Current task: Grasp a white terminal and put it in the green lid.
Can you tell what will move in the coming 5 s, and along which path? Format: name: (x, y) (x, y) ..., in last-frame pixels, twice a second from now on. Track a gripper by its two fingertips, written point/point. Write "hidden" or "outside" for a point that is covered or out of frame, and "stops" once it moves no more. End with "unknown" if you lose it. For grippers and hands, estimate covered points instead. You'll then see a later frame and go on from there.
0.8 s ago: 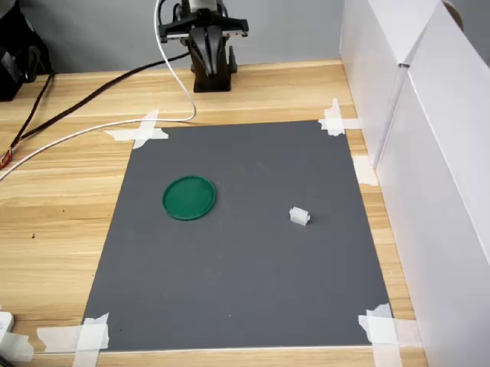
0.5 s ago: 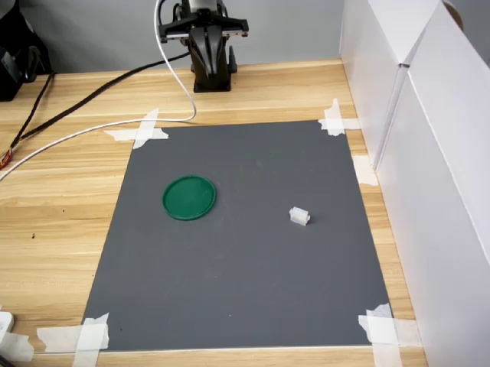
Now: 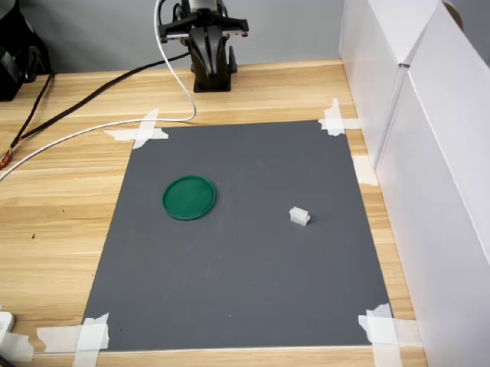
gripper: (214, 80)/(214, 80) (212, 70)/(212, 70) (213, 54)/(213, 54) (284, 59)/(284, 59) (312, 91)/(312, 91) (319, 118)/(304, 130) (328, 135)/(306, 158) (309, 168)/(289, 197) (310, 185)/(296, 216) (310, 197)/(296, 228) (308, 202)/(296, 229)

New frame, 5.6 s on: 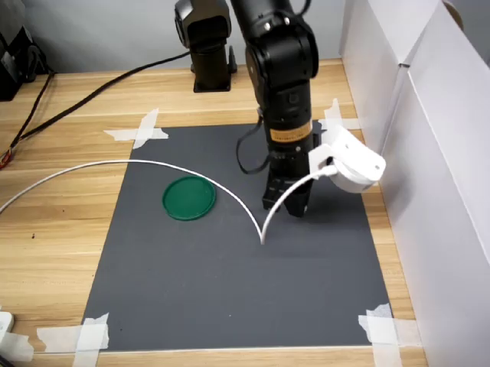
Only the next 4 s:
white terminal: (298, 207) (261, 188) (222, 172) (182, 157) (183, 178) (180, 187) stops
gripper: (300, 206)/(297, 211) (239, 156)/(234, 160) (193, 121)/(187, 124) (186, 156)/(181, 159) (186, 178)/(181, 182) (192, 181)/(175, 196) (197, 173)/(178, 184) (186, 126)/(186, 126) outside

